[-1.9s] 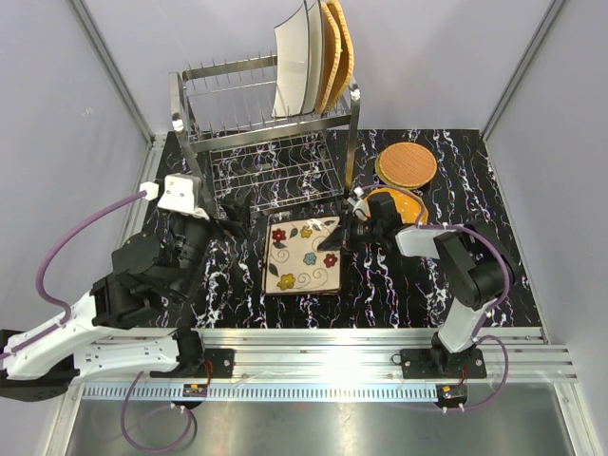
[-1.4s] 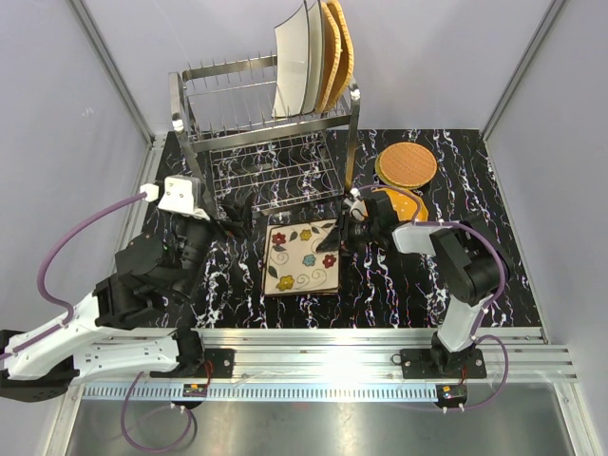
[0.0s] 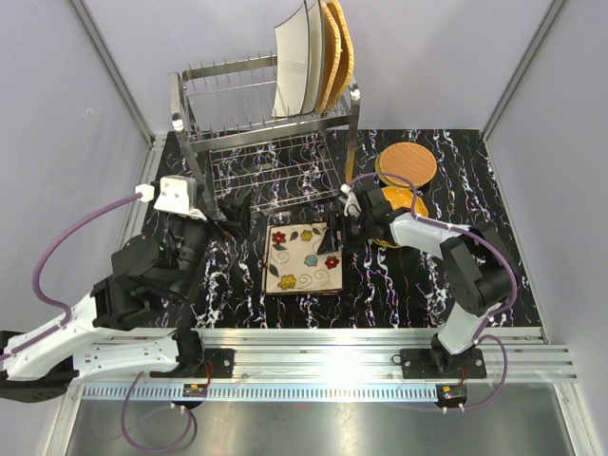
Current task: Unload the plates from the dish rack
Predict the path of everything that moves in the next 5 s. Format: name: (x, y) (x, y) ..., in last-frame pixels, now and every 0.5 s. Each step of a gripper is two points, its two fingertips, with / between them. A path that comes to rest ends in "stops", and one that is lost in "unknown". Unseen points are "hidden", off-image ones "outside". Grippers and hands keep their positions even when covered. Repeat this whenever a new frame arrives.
robot's left gripper: (206, 185)/(250, 192) (207, 186)/(251, 192) (215, 166)/(260, 170) (241, 77)/(283, 76) (261, 112)/(294, 126) (266, 65)/(295, 71) (286, 66)/(307, 61) (270, 66)/(300, 62) (194, 81)/(233, 80) (170, 134)/(209, 132) (158, 147)/(197, 145)
robot's right gripper: (320, 253)/(337, 253) (325, 255)/(344, 255) (330, 258)/(347, 252) (342, 265)/(351, 242) (357, 250)/(368, 224) (359, 248)/(370, 224) (359, 246)/(372, 222) (354, 200)/(368, 183) (313, 96)/(335, 88) (273, 87)/(300, 86) (276, 85)/(312, 82)

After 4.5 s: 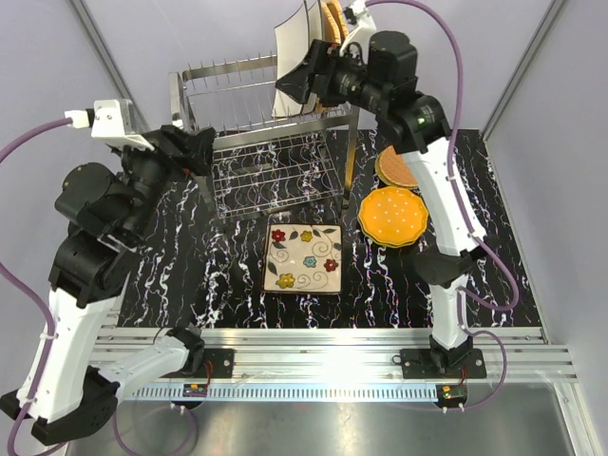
robot's left gripper: (172, 129)/(212, 128) (158, 147)/(197, 144) (156, 156)/(194, 153) (152, 161)/(190, 158) (146, 163)/(184, 159) (147, 164)/(185, 159) (147, 164)/(185, 159) (149, 163)/(187, 159) (149, 163)/(187, 159) (152, 162)/(190, 158) (158, 160)/(196, 157)
robot's right gripper: (277, 84)/(303, 84) (277, 84)/(311, 81) (279, 82)/(319, 77) (272, 82)/(309, 76) (277, 75)/(308, 71) (303, 69)/(306, 69) (300, 66)/(302, 66) (296, 55)/(299, 55) (295, 51)/(297, 50) stops

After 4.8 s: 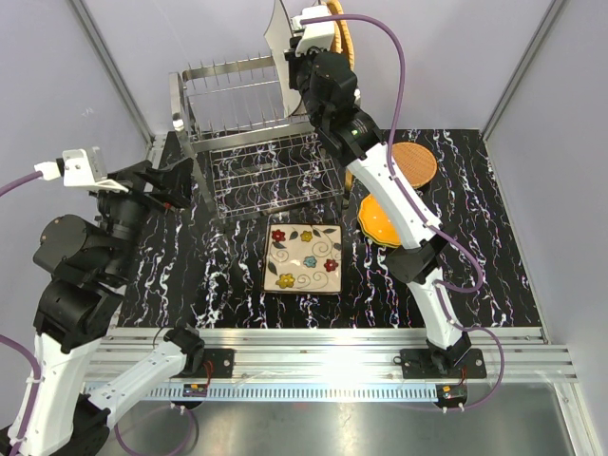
robot's left gripper: (153, 161)/(191, 157) (166, 162)/(203, 160) (178, 158)/(216, 161) (245, 127)/(280, 146) (276, 97)/(304, 113) (292, 87)/(315, 101) (298, 85)/(313, 93) (302, 85)/(311, 88) (299, 83)/(308, 85) (298, 79)/(306, 81) (296, 65)/(301, 66)
robot's right gripper: (294, 49)/(296, 48) (295, 45)/(298, 44) (296, 44)/(298, 43) (302, 43)/(304, 43) (301, 45)/(304, 45) (301, 47)/(303, 46) (301, 48)/(304, 48) (302, 48)/(309, 48) (333, 4)/(352, 3) (380, 32)/(399, 32) (396, 44)/(415, 45)

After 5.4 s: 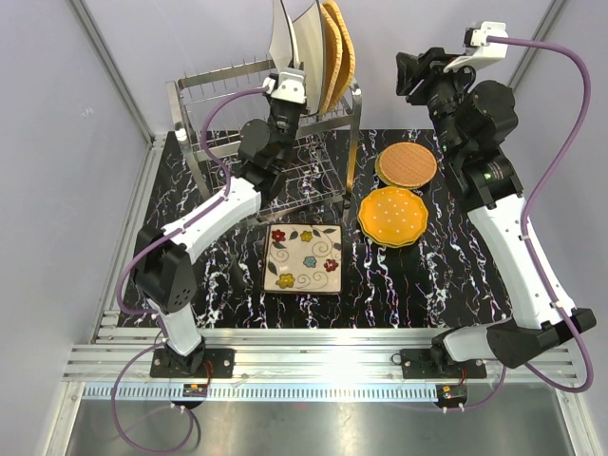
white square plate: (284, 48) (284, 46) (283, 46) (287, 47) (288, 48) (291, 53) (290, 58) (286, 62) (284, 63) (286, 62) (288, 59)
robot's left gripper: (295, 61)/(300, 62) (295, 53)/(299, 54) (296, 51)/(301, 52) (304, 57)/(308, 59) (305, 57)/(309, 59) (304, 56)/(309, 58) (265, 5)/(265, 5) (243, 25)/(282, 45) (220, 50)/(258, 76) (260, 80)/(286, 103) (274, 90)/(291, 108)
robot's right gripper: (401, 53)/(421, 54) (404, 60)/(423, 62) (406, 64)/(425, 66) (405, 69)/(425, 71) (403, 72)/(423, 73) (403, 74)/(422, 75) (405, 75)/(424, 77) (406, 78)/(425, 81) (404, 83)/(423, 85) stops

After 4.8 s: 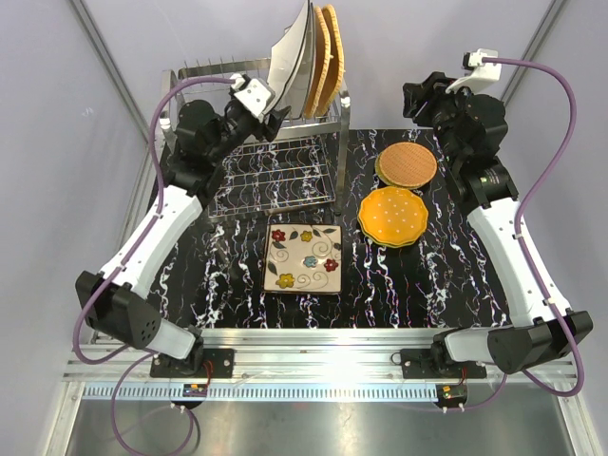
white square plate: (287, 61) (288, 57) (288, 54) (287, 48) (286, 43) (284, 40) (281, 44) (282, 67) (293, 118) (306, 179) (319, 210)
robot's left gripper: (270, 87)/(290, 106) (279, 89)/(291, 100) (285, 88)/(285, 88) (283, 81)/(283, 82) (284, 66)/(285, 67) (280, 53)/(281, 54) (267, 56)/(268, 57) (243, 72)/(244, 74) (267, 161)/(268, 162) (270, 206)/(271, 208) (288, 234)/(288, 235)
robot's right gripper: (407, 85)/(426, 87) (409, 84)/(428, 87) (412, 85)/(430, 87) (411, 85)/(430, 88) (412, 87)/(430, 90) (411, 87)/(429, 90) (386, 100)/(409, 94) (394, 98)/(425, 86) (446, 96)/(479, 97) (426, 116)/(453, 116) (421, 124)/(445, 127)

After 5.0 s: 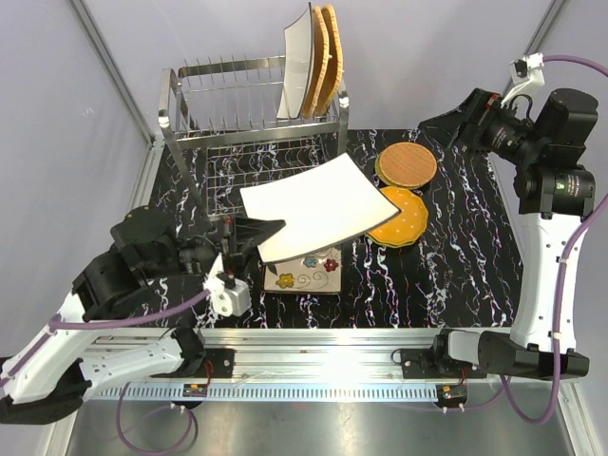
white square plate: (318, 208) (329, 240) (336, 229) (343, 219) (343, 221) (342, 225) (339, 231) (335, 231) (338, 225) (342, 219) (340, 232)
robot's left gripper: (285, 229)/(285, 231) (303, 254)/(302, 255) (314, 250)/(314, 251) (321, 240)/(320, 241) (321, 236)/(320, 241) (320, 242)/(320, 243) (317, 246)/(317, 247) (313, 246)/(312, 247) (312, 229)/(310, 255) (284, 234)/(288, 265) (262, 214)/(278, 250)
robot's right gripper: (422, 124)/(447, 126) (404, 152)/(420, 161) (365, 206)/(377, 217) (362, 207)/(365, 213) (361, 207)/(363, 213) (360, 208)/(362, 211) (358, 217)/(362, 224) (358, 224)/(358, 224) (358, 224)/(358, 225) (366, 213)/(366, 214) (363, 232)/(363, 232)

